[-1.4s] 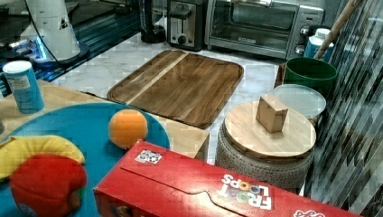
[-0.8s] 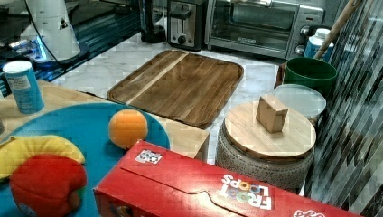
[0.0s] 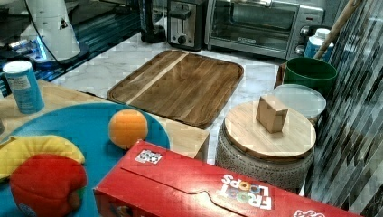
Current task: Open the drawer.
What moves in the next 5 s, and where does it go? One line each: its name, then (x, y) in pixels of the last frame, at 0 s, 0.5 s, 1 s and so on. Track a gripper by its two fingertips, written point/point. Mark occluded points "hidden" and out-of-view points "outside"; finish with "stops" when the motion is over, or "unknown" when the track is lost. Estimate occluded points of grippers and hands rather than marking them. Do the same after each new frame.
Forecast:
wooden drawer with black handle: (108, 139) (108, 139) (108, 139) (108, 139) (108, 139) (108, 139) (108, 139) (108, 139) (115, 131) (124, 120) (133, 111)
black robot gripper: outside outside outside (149, 58)/(178, 48) (142, 79)/(171, 70) (134, 99)/(165, 92) (130, 112)/(162, 106) (132, 112)/(164, 106) (144, 104)/(171, 97) (158, 95)/(178, 86) (169, 86)/(187, 77)

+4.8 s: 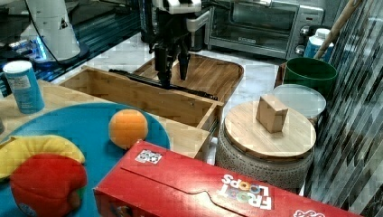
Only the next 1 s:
wooden drawer with black handle: (129, 114) (138, 106) (147, 98)
black robot gripper: (166, 89)/(183, 80) (173, 82)/(192, 73) (181, 75)/(202, 67)

